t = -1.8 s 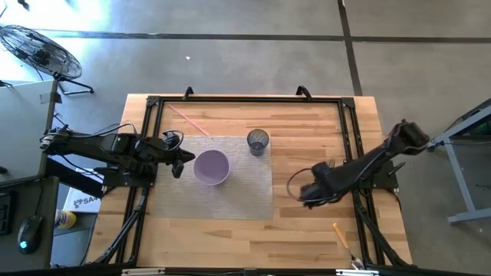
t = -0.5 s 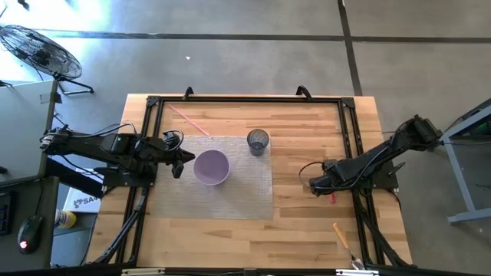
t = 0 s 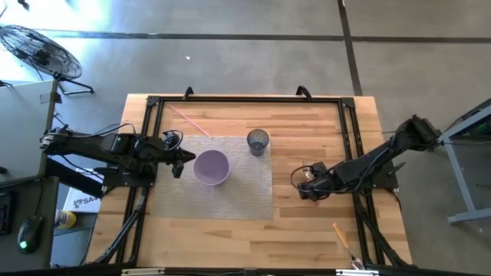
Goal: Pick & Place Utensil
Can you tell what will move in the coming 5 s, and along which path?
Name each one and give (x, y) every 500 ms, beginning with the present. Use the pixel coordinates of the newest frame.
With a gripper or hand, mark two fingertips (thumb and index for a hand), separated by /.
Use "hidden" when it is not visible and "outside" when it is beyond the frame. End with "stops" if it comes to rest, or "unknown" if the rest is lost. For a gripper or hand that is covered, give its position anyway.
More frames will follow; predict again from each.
pink-handled fork: (312, 187) (300, 188) (284, 190) (254, 191) (228, 181) (223, 169) stops
robot's right gripper: (309, 190)/(311, 189) (302, 194)/(304, 193) (291, 195)/(293, 193) (264, 201)/(265, 199) (229, 187)/(230, 185) (221, 175)/(222, 172) (219, 170)/(220, 167) stops

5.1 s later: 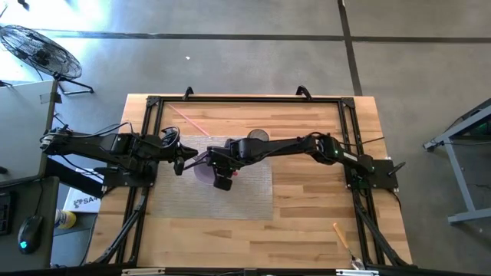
pink-handled fork: (221, 168) (222, 166) (223, 166) (223, 166) (231, 171) (241, 178) (239, 176) (236, 172) (228, 172) (219, 173) (214, 173)
purple bowl: (212, 167) (212, 167) (213, 167) (215, 167) (220, 167) (225, 166) (222, 164) (219, 166) (216, 164) (212, 163) (209, 163)
robot's right gripper: (220, 170)/(221, 166) (221, 168)/(222, 165) (221, 168)/(222, 165) (224, 169)/(225, 166) (224, 173)/(225, 166) (220, 169)/(223, 160) (211, 166)/(214, 157) (205, 164)/(208, 155) (200, 161)/(203, 152) (209, 162)/(212, 153) (264, 190)/(268, 180)

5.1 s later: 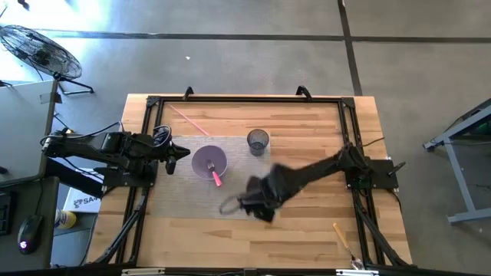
orange-handled spoon: (348, 248) (348, 248) (348, 248) (348, 248) (348, 248) (348, 248) (348, 248) (347, 248) (343, 244) (332, 232) (321, 221)
robot's right gripper: (267, 197)/(271, 187) (325, 238)/(330, 229) (352, 252)/(355, 246) (339, 241)/(345, 237) (339, 246)/(347, 241) (341, 243)/(347, 240) (342, 237)/(348, 233) (336, 236)/(341, 233) (334, 233)/(337, 231) (315, 218)/(318, 216) (304, 203)/(307, 199)

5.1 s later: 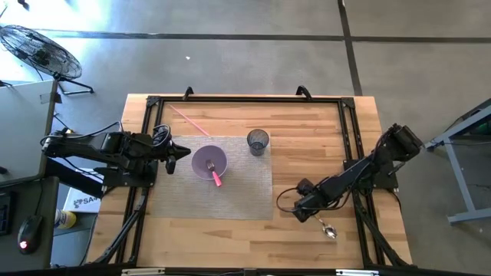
orange-handled spoon: (318, 218) (319, 219) (319, 219) (285, 201) (251, 183) (222, 168) (214, 164) (206, 161) (201, 159) stops
robot's left gripper: (190, 150)/(191, 151) (190, 150)/(191, 151) (190, 150)/(191, 151) (190, 150)/(191, 151) (190, 150)/(191, 151) (189, 146)/(189, 147) (182, 142)/(182, 143) (181, 142)/(182, 143) (181, 142)/(182, 143) (180, 135)/(180, 136) (192, 130)/(193, 132)
robot's right gripper: (303, 203)/(308, 199) (314, 213)/(320, 209) (316, 215)/(321, 213) (309, 209)/(311, 208) (265, 196)/(267, 194) (215, 161)/(217, 159) (197, 152)/(199, 150) (196, 155)/(198, 152) (198, 152)/(201, 147) (215, 160)/(217, 155) (242, 191)/(243, 188)

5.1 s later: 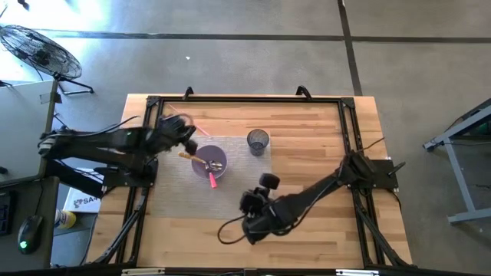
pink straw: (190, 121) (190, 121) (190, 121) (190, 121) (190, 121) (191, 119) (195, 117) (216, 115) (244, 122) (257, 128) (265, 133)
hand on the left: outside outside outside (163, 274)/(159, 257) (169, 274)/(166, 258) (167, 274)/(163, 264) (166, 274)/(160, 268) outside outside outside outside
robot's left gripper: (194, 127)/(195, 128) (197, 113)/(199, 113) (188, 113)/(193, 119) (191, 114)/(192, 122) (196, 119)/(194, 127) (194, 126)/(194, 126) (196, 119)/(196, 119) (220, 117)/(220, 117) (244, 120)/(244, 120) (258, 125)/(258, 125) (260, 125)/(261, 131)
robot's right gripper: (247, 192)/(248, 189) (261, 200)/(261, 199) (263, 207)/(264, 206) (263, 205)/(264, 204) (265, 211)/(265, 210) (264, 211)/(264, 210) (263, 210)/(264, 209) (263, 212)/(263, 211) stops

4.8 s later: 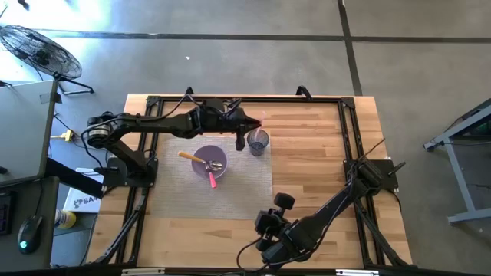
pink straw: (259, 128) (273, 141) stops
hand on the left: outside outside outside outside outside outside outside outside outside (38, 246)/(14, 232) (45, 239)/(35, 225)
robot's left gripper: (261, 122)/(261, 124) (250, 126)/(250, 133) (211, 128)/(210, 133) (188, 140)/(188, 143) (179, 144)/(179, 147) (187, 140)/(187, 142) (192, 145)/(192, 148) (194, 148)/(194, 148) (195, 160)/(195, 160) stops
robot's right gripper: (261, 212)/(261, 211) (262, 214)/(262, 213) (247, 231)/(247, 230) (242, 214)/(242, 213) (268, 184)/(268, 183) (298, 159)/(298, 158) (305, 158)/(305, 158) stops

